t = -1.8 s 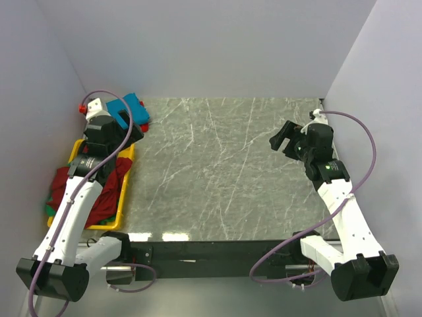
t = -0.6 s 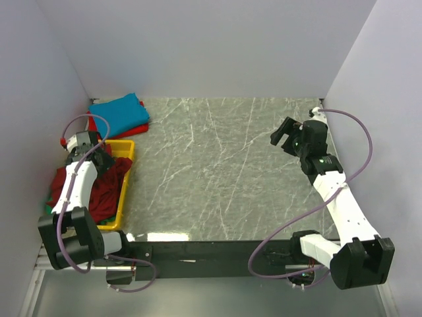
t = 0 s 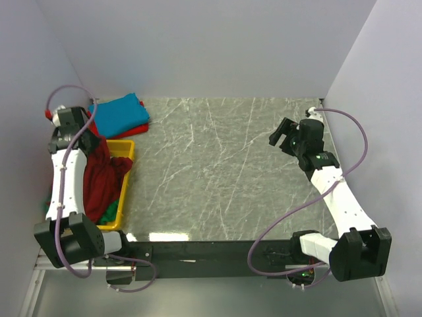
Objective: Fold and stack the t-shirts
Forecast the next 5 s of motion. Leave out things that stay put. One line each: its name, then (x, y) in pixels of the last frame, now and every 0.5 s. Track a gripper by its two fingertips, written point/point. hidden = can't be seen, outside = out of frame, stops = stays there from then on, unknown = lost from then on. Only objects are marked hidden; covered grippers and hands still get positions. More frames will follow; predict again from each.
dark red t-shirt: (94, 173) (150, 106) (216, 96) (230, 140) (233, 157) (233, 157) (233, 157) (230, 150) (230, 149) (235, 161) (237, 165)
robot's left gripper: (94, 145)/(94, 145) (103, 63)/(103, 63) (182, 50)/(189, 48) (179, 148)/(197, 139) (186, 160)/(204, 155) (188, 167)/(205, 161) (195, 170)/(205, 166) (198, 162)/(198, 162) (189, 110)/(189, 110) (182, 172)/(199, 173) (186, 145)/(198, 144)
robot's right gripper: (271, 136)/(289, 145) (272, 132)/(289, 140) (276, 131)/(295, 140) (279, 147)/(298, 155) (271, 156)/(287, 165) (276, 164)/(290, 174) (274, 169)/(286, 178) (275, 162)/(275, 162) (299, 129)/(299, 129) (308, 159)/(317, 167) (297, 151)/(305, 158)

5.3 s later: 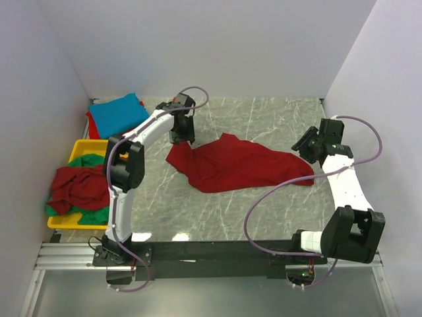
dark red t-shirt: (237, 165) (237, 165) (237, 165) (237, 165) (237, 165) (237, 165) (239, 160) (242, 152) (241, 167) (241, 170) (241, 170)
robot's left gripper: (180, 145)/(191, 144) (181, 143)/(189, 142) (183, 142)/(188, 141) (183, 143)/(183, 143) (174, 142)/(174, 142) (172, 147)/(172, 147) (170, 148)/(170, 148) (171, 130)/(171, 130) (166, 158)/(166, 158) (170, 162)/(170, 162) (170, 162)/(170, 162)
robot's right gripper: (293, 147)/(300, 154) (285, 149)/(292, 155) (277, 149)/(284, 154) (252, 140)/(260, 143) (233, 137)/(241, 138) (227, 144)/(235, 145) (229, 154)/(229, 154) (246, 135)/(246, 135) (255, 184)/(261, 183) (244, 160)/(253, 159) (243, 165)/(252, 164)

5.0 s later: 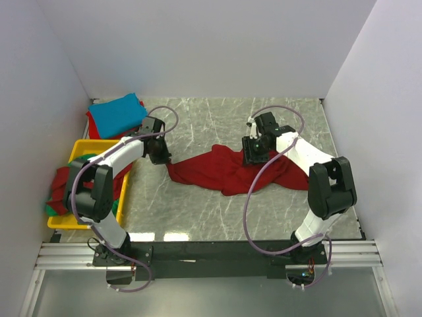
dark red t-shirt: (241, 170) (241, 170) (242, 169) (248, 158) (256, 139) (264, 121) (254, 101) (255, 115) (237, 145) (252, 84) (260, 99)
robot's left gripper: (170, 162)/(170, 162) (170, 162)/(170, 162) (170, 162)/(170, 162) (175, 143)/(175, 143) (168, 116)/(168, 116) (163, 90)/(163, 90) (141, 70)/(141, 70) (100, 56)/(100, 56) (150, 69)/(150, 69) (131, 55)/(131, 55) (78, 49)/(78, 49)
robot's right gripper: (243, 165)/(252, 164) (241, 168)/(249, 167) (247, 168)/(247, 168) (257, 137)/(257, 137) (286, 105)/(286, 105) (314, 60)/(314, 60) (358, 36)/(358, 36) outside (330, 37)/(330, 37) (358, 21)/(358, 21) outside

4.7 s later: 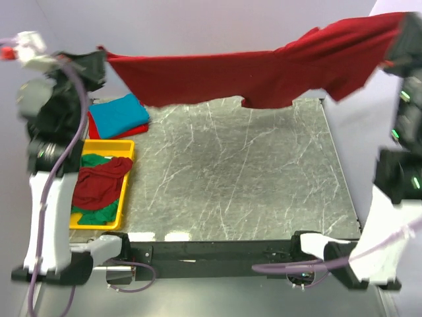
dark red t-shirt: (259, 68) (260, 127) (244, 158) (233, 178) (231, 178) (231, 177) (230, 173) (231, 168) (232, 162) stops
robot's left gripper: (102, 50)/(102, 50) (77, 49)/(77, 49) (138, 71)/(138, 71) (161, 113)/(178, 106) (174, 136)/(190, 128) (175, 145)/(190, 137) (179, 132)/(193, 123) (182, 122)/(195, 114) (177, 116)/(191, 109) (171, 148)/(186, 141) (167, 150)/(183, 142)
robot's right gripper: (414, 9)/(414, 9) outside (353, 28)/(353, 28) (303, 96)/(323, 103) (283, 141)/(301, 148) (274, 154)/(290, 162) (275, 147)/(290, 154) (275, 134)/(290, 141) (276, 124)/(291, 131) (271, 155)/(286, 163) (269, 162)/(284, 170)

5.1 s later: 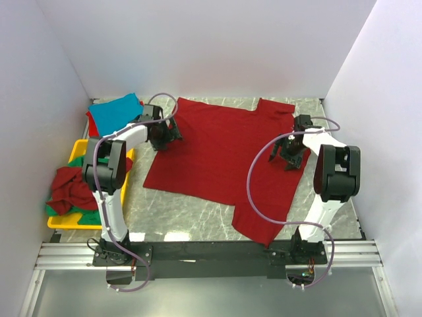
dark red t-shirt: (231, 159) (233, 151) (235, 147) stops
robot's left gripper: (168, 148)/(183, 140) (169, 135)/(184, 127) (169, 130)/(184, 123) (147, 146)/(162, 137) (145, 165)/(155, 159) (146, 163)/(153, 159) (147, 162)/(152, 160) (150, 160)/(150, 160) (152, 162)/(152, 162) stops
robot's right gripper: (269, 161)/(284, 169) (269, 150)/(283, 157) (268, 140)/(282, 148) (268, 132)/(282, 140) (269, 140)/(283, 148) (269, 143)/(283, 152) (269, 150)/(283, 158) (270, 153)/(284, 161) (257, 193)/(272, 200) (259, 218)/(272, 226) (263, 216)/(271, 222)

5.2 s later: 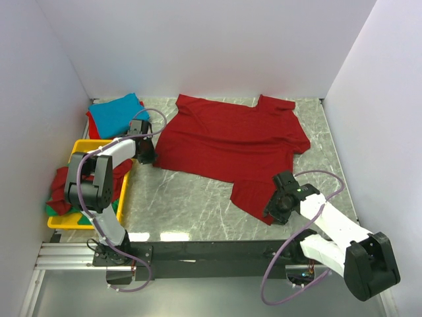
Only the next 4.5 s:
dark red t-shirt: (235, 147) (235, 147) (235, 147) (235, 151) (235, 155) (235, 155) (235, 151) (234, 143) (235, 139) (235, 137)
robot's left gripper: (155, 162)/(155, 162) (154, 160)/(154, 160) (154, 160)/(154, 160) (151, 161)/(151, 161) (147, 171)/(147, 171) (149, 171)/(149, 171) (155, 157)/(155, 157) (160, 141)/(160, 141) (162, 130)/(162, 130) (162, 127)/(162, 127)
robot's right gripper: (264, 216)/(272, 222) (266, 219)/(273, 224) (269, 222)/(269, 222) (273, 226)/(273, 226) (275, 232)/(275, 232) (272, 221)/(272, 221) (268, 193)/(268, 193) (277, 164)/(277, 164) (282, 144)/(282, 144) (290, 141)/(290, 141)

